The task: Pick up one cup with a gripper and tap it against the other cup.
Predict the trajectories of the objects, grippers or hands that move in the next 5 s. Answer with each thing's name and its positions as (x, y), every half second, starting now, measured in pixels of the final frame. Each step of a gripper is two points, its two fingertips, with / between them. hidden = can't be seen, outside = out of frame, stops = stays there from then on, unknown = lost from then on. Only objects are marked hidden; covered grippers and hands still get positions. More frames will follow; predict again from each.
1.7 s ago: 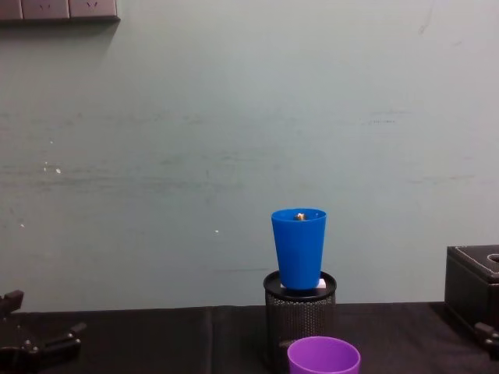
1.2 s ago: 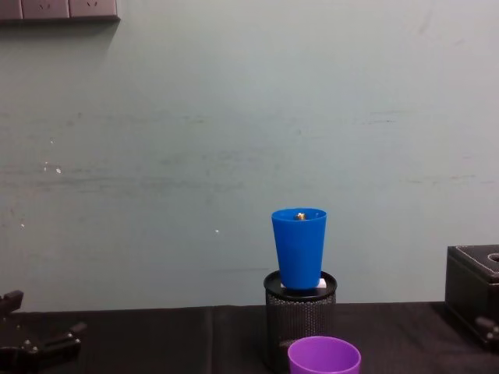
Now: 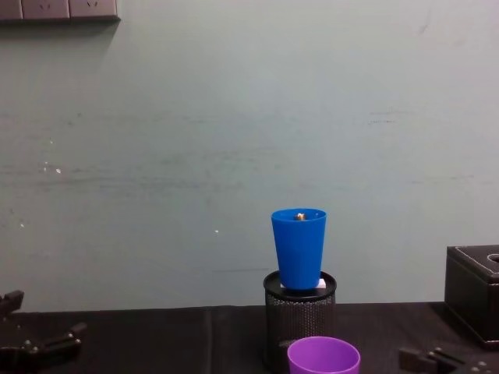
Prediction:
purple plastic cup: (323, 372) (322, 372) (321, 372) (320, 372) (320, 372) (319, 372) (322, 360) (324, 320) (324, 280) stops
robot's right gripper: outside/(402, 358) outside/(359, 356) outside/(336, 361) outside/(339, 348) outside/(335, 345) outside/(333, 347) outside/(328, 348) (300, 299)/(334, 276) (297, 256)/(333, 236) stops

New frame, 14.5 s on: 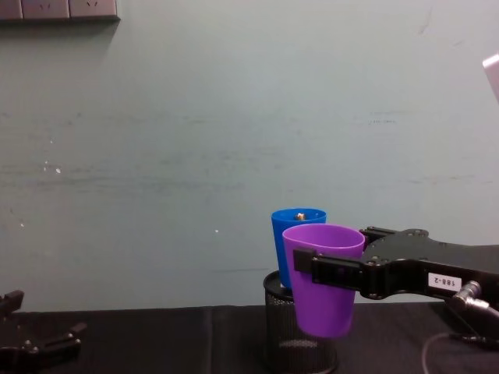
purple plastic cup: (323, 278) (317, 286) (307, 293) (304, 270) (302, 259) (303, 249) (304, 242) (305, 238) (308, 233) (308, 226) (308, 221)
robot's right gripper: (297, 259)/(333, 239) (294, 264)/(329, 244) (282, 272)/(317, 256) (279, 249)/(313, 236) (278, 238)/(313, 226) (280, 229)/(315, 217) (281, 221)/(316, 209) (282, 217)/(317, 205) (285, 214)/(320, 203) (286, 206)/(320, 196) (286, 199)/(320, 190)

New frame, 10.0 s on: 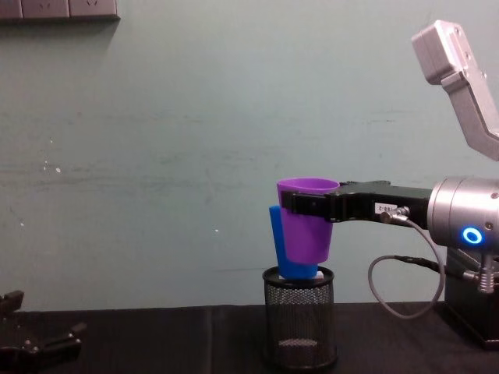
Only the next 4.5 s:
purple plastic cup: (307, 219) (307, 219) (307, 219) (306, 219) (314, 239) (328, 303) (339, 366) (345, 372) (336, 372) (332, 372)
robot's right gripper: (285, 199)/(319, 190) (285, 199)/(319, 190) (285, 199)/(319, 190) (285, 198)/(318, 189) (288, 212)/(324, 198) (300, 284)/(340, 261) (308, 359)/(351, 326) (315, 370)/(358, 344) (308, 364)/(350, 341) (304, 370)/(346, 348)

